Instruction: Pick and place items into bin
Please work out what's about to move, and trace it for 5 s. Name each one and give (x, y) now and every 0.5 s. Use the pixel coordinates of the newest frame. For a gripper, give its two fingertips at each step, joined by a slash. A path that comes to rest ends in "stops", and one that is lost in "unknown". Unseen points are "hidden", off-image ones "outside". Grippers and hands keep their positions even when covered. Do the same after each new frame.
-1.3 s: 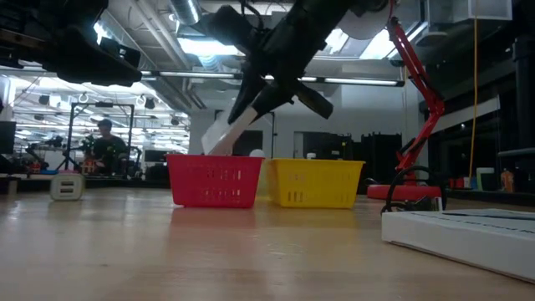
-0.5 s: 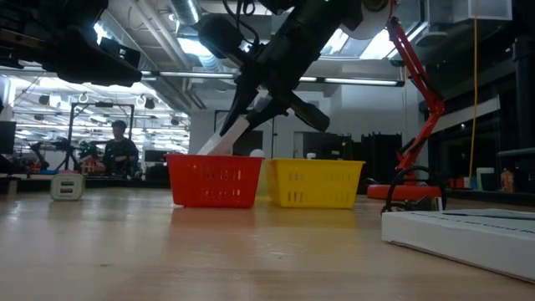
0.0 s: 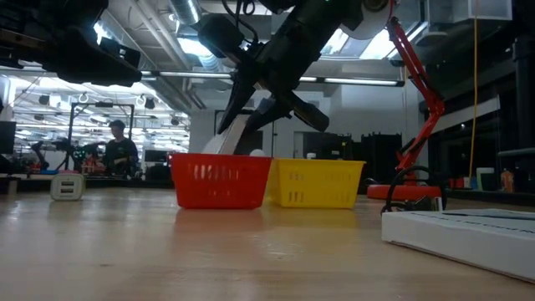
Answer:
robot's left gripper: (139, 77)/(139, 77) (139, 77)/(138, 77) (139, 77)/(139, 77) (139, 77)/(138, 77) (139, 77)/(139, 77) (139, 77)/(139, 77) (139, 77)/(139, 77) (139, 77)/(139, 77) (139, 77)/(139, 77) (140, 74)/(139, 74) (107, 62)/(107, 62)
robot's right gripper: (222, 142)/(232, 149) (215, 136)/(228, 146) (201, 108)/(207, 113) (213, 103)/(213, 103) (232, 96)/(232, 96) (262, 61)/(262, 61) (274, 47)/(274, 47) (277, 38)/(277, 38) stops

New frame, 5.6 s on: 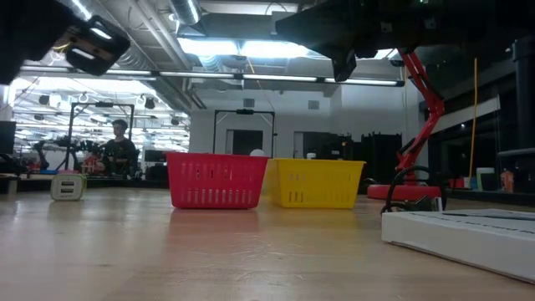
white cable in clear bag: hidden hidden hidden hidden hidden hidden hidden (114, 50) (160, 61) (206, 73) (221, 91)
robot's left gripper: (9, 78)/(8, 78) outside outside outside outside outside (24, 113)/(14, 111) (110, 70)/(104, 68) (180, 70)/(178, 69) (214, 75)/(214, 74) (232, 100)/(233, 100)
robot's right gripper: (276, 40)/(276, 41) (278, 57)/(278, 57) (279, 66)/(279, 66) (279, 66)/(279, 66) (279, 66)/(279, 66) (279, 66)/(279, 66) (280, 65)/(280, 65) (308, 60)/(308, 60) (346, 54)/(346, 54) (337, 65)/(337, 65) (328, 72)/(328, 72)

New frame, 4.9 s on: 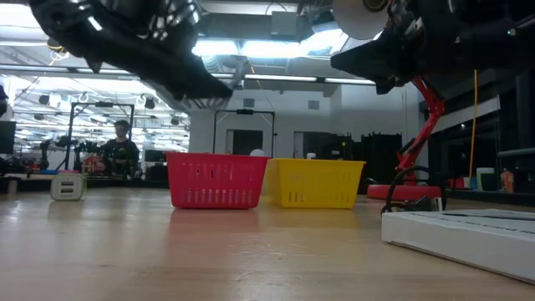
white cable in clear bag: (213, 87) (251, 108) hidden hidden hidden hidden hidden hidden hidden hidden hidden
robot's left gripper: (229, 95)/(230, 94) (253, 117)/(254, 117) (264, 137)/(265, 137) (259, 149)/(260, 150) (260, 144)/(263, 145) (273, 79)/(273, 79) (253, 36)/(253, 36) (241, 11)/(241, 11) (233, 19)/(233, 18) (235, 16)/(234, 15) outside
robot's right gripper: (329, 70)/(329, 70) (326, 76)/(326, 77) (327, 79)/(327, 79) (327, 81)/(327, 81) (327, 81)/(327, 81) (327, 81)/(327, 81) (327, 80)/(327, 80) (330, 76)/(330, 76) (361, 70)/(361, 70) (422, 85)/(422, 86) (525, 91)/(525, 91)

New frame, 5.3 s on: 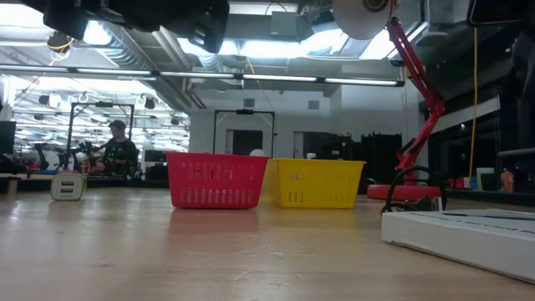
white card reader box: (488, 238) (488, 238) (485, 237) (478, 234) (462, 235) (436, 227) (426, 226) (421, 225) (421, 223) stops
coiled black cable: (414, 194) (414, 194) (414, 194) (414, 194) (410, 194) (396, 195) (389, 196) stops
robot's left gripper: outside (268, 22)/(267, 21) (284, 48)/(283, 47) (287, 52)/(280, 47) (298, 100)/(284, 100) (288, 100)/(269, 116) (273, 136)/(252, 164) (269, 150)/(238, 177) (281, 146)/(253, 171) (311, 166)/(289, 197) (307, 174)/(283, 205)
robot's right gripper: (529, 110)/(529, 110) outside outside (518, 227)/(518, 227) (505, 237)/(505, 237) (471, 228)/(471, 228) (452, 224)/(452, 224) stops

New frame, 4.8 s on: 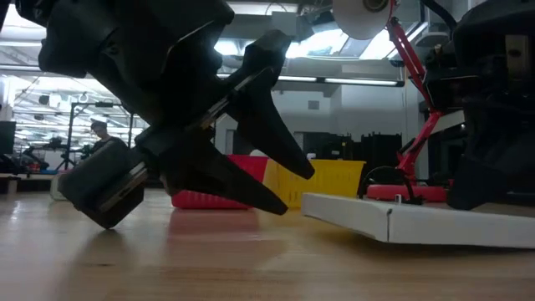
white card reader box: (421, 220) (421, 219) (420, 219) (421, 220) (421, 224) (420, 226) (418, 226) (411, 224) (414, 222) (423, 214) (432, 205)
robot's left gripper: (304, 176)/(280, 206) (310, 173)/(285, 204) (313, 175)/(289, 207) (321, 178)/(300, 209) (328, 178)/(305, 210) (305, 192)/(276, 225) (313, 192)/(286, 222) (318, 188)/(292, 219) (326, 188)/(301, 219) (335, 168)/(315, 198) (350, 144)/(334, 176)
robot's right gripper: (451, 224)/(451, 224) (450, 223)/(450, 223) (452, 224)/(452, 224) (451, 224)/(451, 224) (452, 224)/(452, 224) (451, 224)/(451, 224) (450, 231)/(450, 231) (453, 234)/(453, 234) stops

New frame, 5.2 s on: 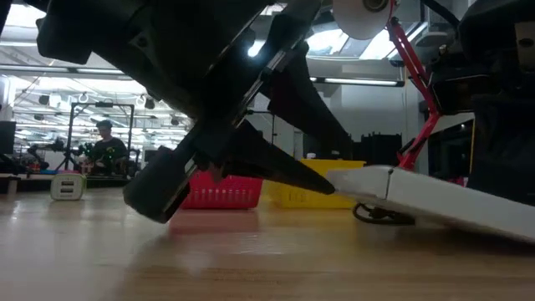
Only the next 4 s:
white card reader box: (436, 201) (449, 151) (450, 140) (449, 140) (448, 142) (439, 146) (432, 148) (430, 150) (427, 152)
robot's left gripper: (353, 139)/(337, 171) (380, 84)/(372, 113) (388, 75)/(385, 97) (383, 72)/(379, 96) (372, 73)/(368, 97) (359, 79)/(354, 104) (352, 78)/(347, 104) (344, 70)/(340, 96) (349, 75)/(342, 102)
robot's right gripper: (454, 234)/(454, 234) (446, 227)/(446, 227) (435, 237)/(435, 237) stops

